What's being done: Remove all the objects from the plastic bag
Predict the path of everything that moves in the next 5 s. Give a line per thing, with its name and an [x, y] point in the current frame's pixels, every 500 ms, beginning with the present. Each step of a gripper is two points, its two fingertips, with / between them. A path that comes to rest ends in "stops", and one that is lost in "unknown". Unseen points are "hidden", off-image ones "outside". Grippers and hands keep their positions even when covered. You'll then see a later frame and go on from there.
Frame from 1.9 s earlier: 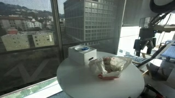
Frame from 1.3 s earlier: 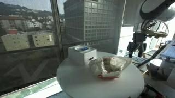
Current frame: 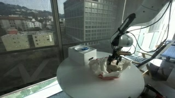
grey cloth: [114, 67] [115, 68] [114, 68] [111, 62] [108, 57] [105, 51] [118, 32] [135, 34] [137, 52] [134, 60] [130, 69]
gripper: [117, 65]/[110, 65] [117, 70]/[111, 70] [114, 72]/[112, 72] [111, 69]/[110, 69] [107, 61]/[106, 61] [108, 44]/[106, 44] [125, 24]/[123, 24] [143, 28]/[141, 27] [143, 47]/[141, 47] [138, 52]/[136, 52] [136, 51]/[131, 50]

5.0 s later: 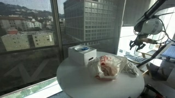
pink cloth: [109, 71] [109, 71] [109, 71] [109, 71] [109, 71] [109, 71] [107, 70] [106, 68] [105, 62] [108, 48] [122, 34]
gripper: [136, 51]/[131, 50] [131, 54]/[123, 53] [123, 59]/[115, 61] [118, 65]/[111, 68] [113, 69]/[108, 72] [109, 73]/[105, 76] [107, 74]/[106, 75] [103, 68]/[103, 69] [104, 54]/[103, 55] [110, 37]/[109, 38] [128, 22]/[126, 23]

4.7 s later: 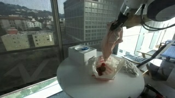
pink cloth: [112, 40] [130, 33] [138, 41] [134, 56] [130, 62] [129, 66] stops
gripper: [117, 30]/[115, 30] [138, 18]/[137, 18] [143, 30]/[142, 29] [138, 46]/[136, 46] [131, 50]/[130, 50] [132, 50]/[126, 50] [128, 50]/[120, 52] [120, 51]/[111, 53] [116, 58]/[108, 60] [112, 67]/[105, 69] [110, 71]/[105, 74]

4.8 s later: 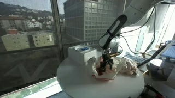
red and green plush toy: [101, 71] [101, 71] [101, 71] [101, 71] [101, 71] [101, 71] [101, 70] [102, 65] [104, 58] [109, 45] [123, 36]
gripper: [111, 69]/[105, 72] [108, 72]/[103, 76] [102, 71]/[97, 75] [102, 71]/[99, 75] [101, 73]/[99, 76] [100, 73]/[99, 74] [99, 70]/[99, 71] [103, 67]/[102, 68] [104, 57]/[103, 58] [109, 42]/[107, 43] [123, 34]/[121, 34]

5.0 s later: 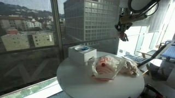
red and green plush toy: [123, 36] [129, 43] [129, 54] [129, 60] [125, 70] [121, 75] stops
gripper: [123, 34]/[121, 34] [130, 41]/[128, 41] [130, 53]/[129, 53] [130, 54]/[125, 54] [131, 48]/[123, 49] [123, 48]/[114, 49] [118, 54]/[109, 56] [115, 59]/[107, 62] [112, 63]/[104, 65] [113, 68]/[105, 69] [111, 72]/[105, 74]

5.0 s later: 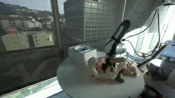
gripper: [111, 72]/[105, 74] [108, 67]/[102, 70] [109, 66]/[102, 68] [107, 67]/[101, 70] [105, 64]/[99, 66] [105, 64]/[99, 66] [104, 65]/[98, 66] [104, 65]/[98, 67] [106, 63]/[100, 65] [106, 65]/[101, 67] [104, 66]/[101, 67]

